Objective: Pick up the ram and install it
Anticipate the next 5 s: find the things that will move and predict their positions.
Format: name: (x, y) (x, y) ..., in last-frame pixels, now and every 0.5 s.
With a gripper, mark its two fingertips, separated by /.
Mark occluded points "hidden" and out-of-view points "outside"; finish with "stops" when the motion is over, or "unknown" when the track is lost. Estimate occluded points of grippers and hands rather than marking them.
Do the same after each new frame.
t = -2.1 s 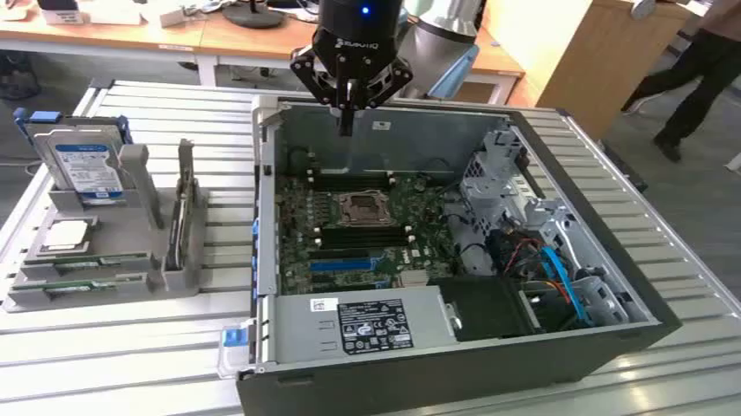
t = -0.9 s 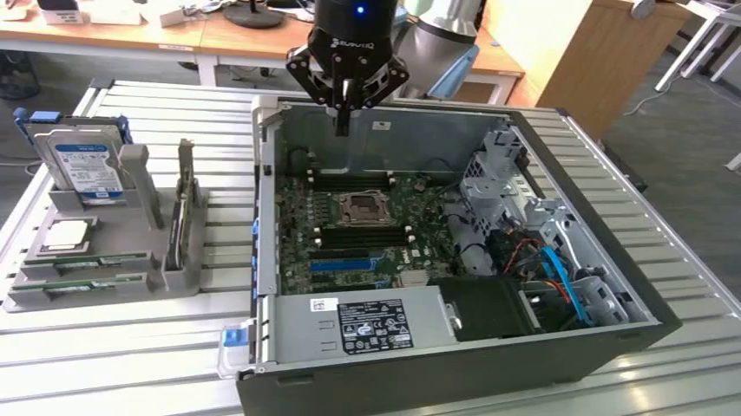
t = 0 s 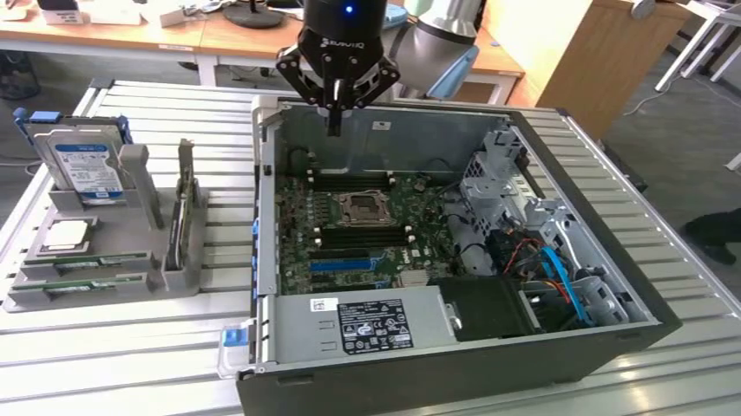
black two-finger gripper: (330, 135)/(337, 135) (324, 135)/(331, 135) (318, 135)/(325, 135) (312, 135)/(319, 135) (303, 135)/(310, 135) (295, 135)/(302, 135) (286, 135)/(293, 135) (278, 135)/(285, 135) (268, 135)/(275, 135) (258, 135)/(265, 135) (247, 135)/(254, 135)

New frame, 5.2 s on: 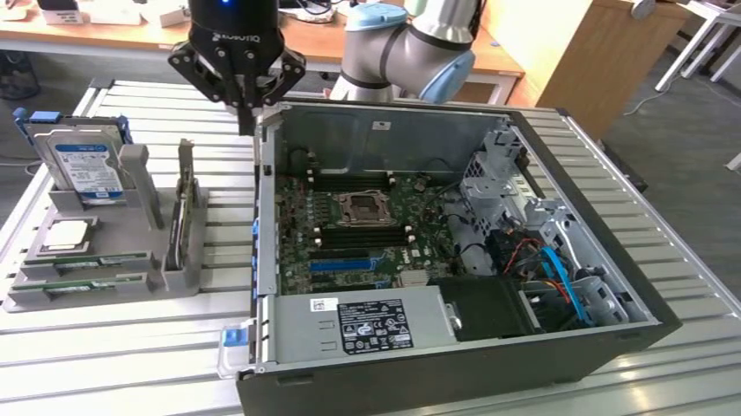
black two-finger gripper: (243, 135)/(250, 135) (232, 134)/(239, 134) (220, 134)/(227, 134) (208, 134)/(215, 134) (195, 134)/(203, 134) (182, 134)/(190, 134) (170, 134)/(178, 134) (158, 134)/(166, 134) (146, 134)/(154, 134) (132, 134)/(140, 134) (118, 134)/(127, 134)

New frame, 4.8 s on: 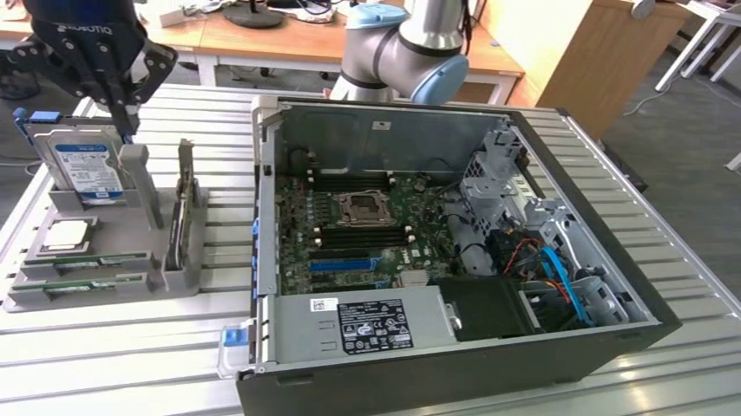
black two-finger gripper: (124, 134)/(132, 134) (110, 134)/(118, 134) (96, 134)/(105, 134) (82, 134)/(91, 134) (70, 134)/(79, 134) (57, 134)/(67, 134) (49, 134)/(58, 134) (46, 135)/(55, 135) (43, 135)/(53, 135) stops

